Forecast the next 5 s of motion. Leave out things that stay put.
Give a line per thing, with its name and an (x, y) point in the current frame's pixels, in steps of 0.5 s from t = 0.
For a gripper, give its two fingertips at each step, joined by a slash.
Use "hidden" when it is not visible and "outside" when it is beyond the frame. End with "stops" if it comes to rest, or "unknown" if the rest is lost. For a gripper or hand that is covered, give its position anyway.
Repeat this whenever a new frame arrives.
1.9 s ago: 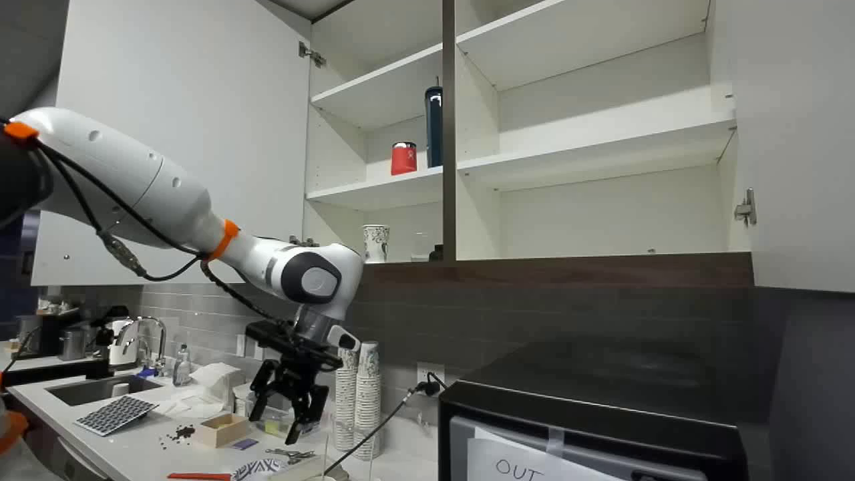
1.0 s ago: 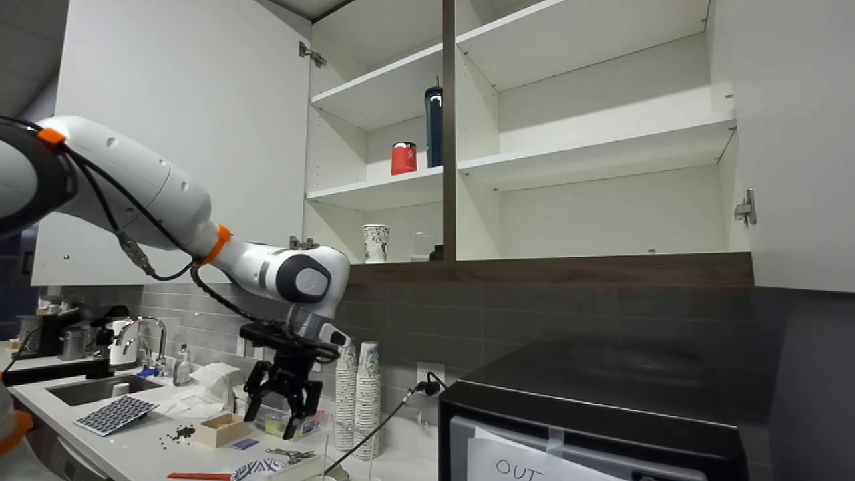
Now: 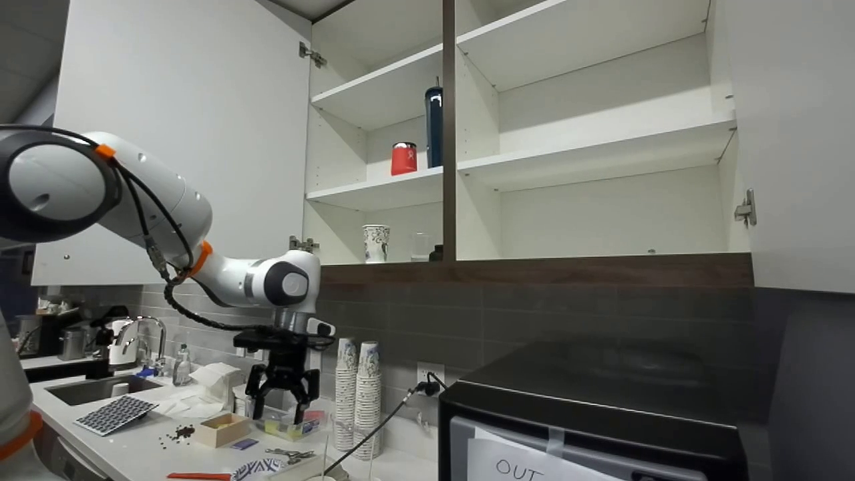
white straw: (325, 469) (325, 469) (325, 469) (325, 469) (325, 469) (325, 469) (325, 469) (328, 469) (327, 462) (326, 452) (335, 441)
gripper: (298, 423)/(260, 419) (316, 425)/(279, 426) (314, 432)/(276, 435) (324, 431)/(288, 435) (329, 439)/(295, 443) (336, 446)/(305, 450) (332, 453)/(321, 455) (330, 452)/(328, 453) (328, 445)/(326, 446) (325, 425)/(323, 426) (324, 405)/(321, 406)

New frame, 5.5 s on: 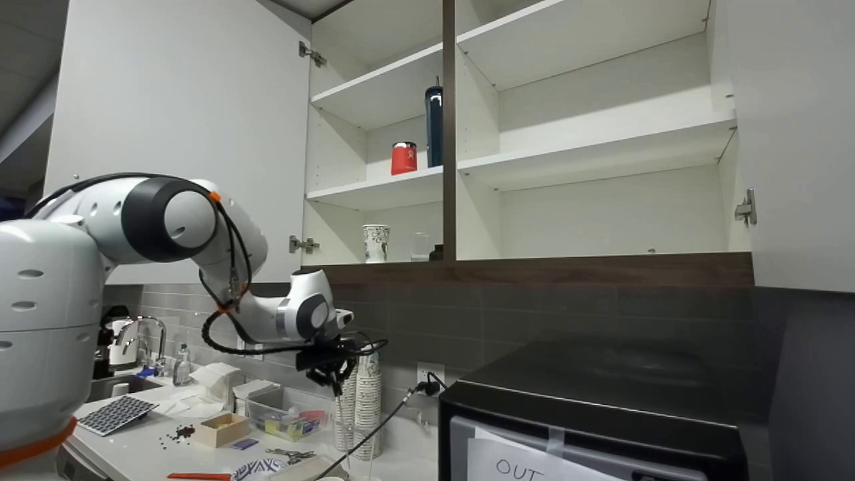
white straw: (343, 429) (354, 446) (358, 460) (362, 468) (362, 472) (362, 472) (365, 472) (368, 470) (367, 464) (361, 449) (359, 441)
white straw: (370, 472) (370, 472) (370, 472) (370, 472) (370, 472) (370, 472) (370, 472) (370, 470) (368, 464) (362, 449) (359, 441)
gripper: (340, 393)/(338, 394) (350, 410)/(348, 411) (357, 423)/(353, 424) (369, 425)/(346, 431) (376, 441)/(343, 447) (381, 453)/(352, 457) (375, 457)/(365, 459) (372, 455)/(370, 455) (371, 444)/(369, 445) (363, 417)/(360, 418) (361, 413)/(359, 414)

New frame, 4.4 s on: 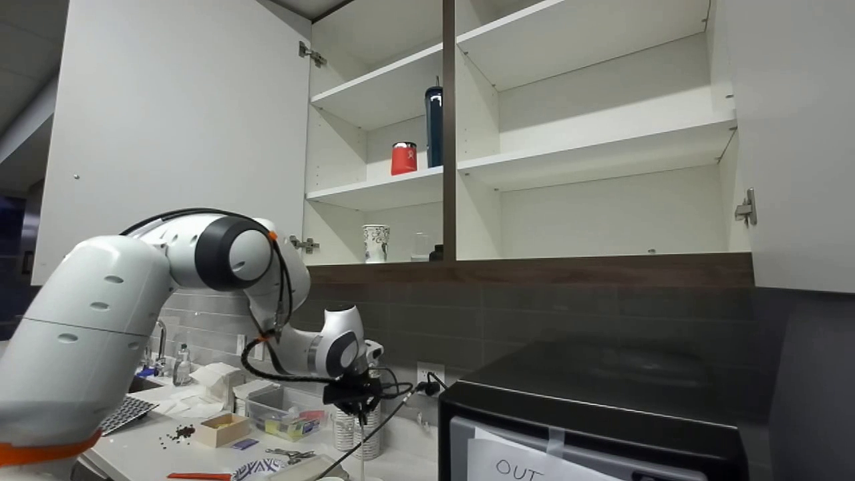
white straw: (362, 450) (358, 443) (362, 436) (362, 439) (362, 440) (380, 450) (403, 468) hidden hidden hidden hidden
white straw: (363, 450) (358, 443) (363, 436) (364, 439) (363, 440) (381, 450) (404, 468) hidden hidden hidden hidden
gripper: (365, 423)/(362, 423) (361, 414)/(359, 414) (364, 398)/(361, 399) (372, 404)/(370, 405) (373, 404)/(371, 405) (390, 423)/(387, 423) (413, 443)/(411, 443) (427, 467)/(424, 467) outside outside outside

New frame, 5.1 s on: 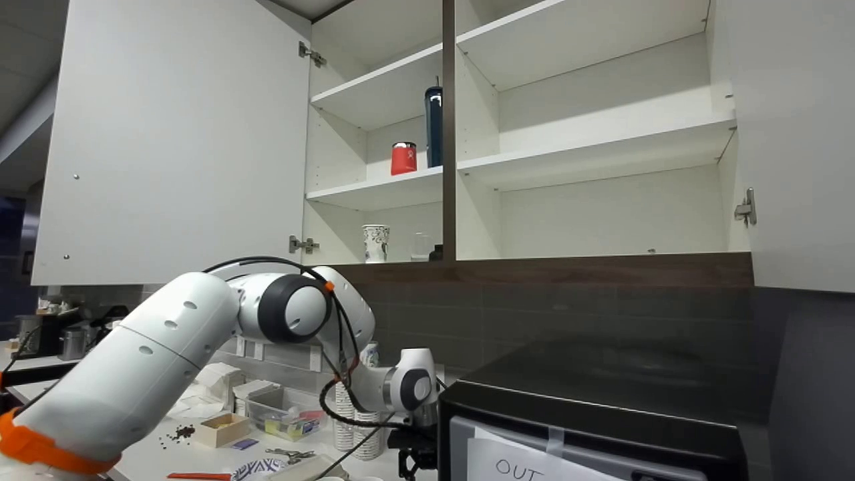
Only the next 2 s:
gripper: outside outside (448, 480)/(415, 479) (431, 476)/(398, 471) (414, 477)/(381, 471)

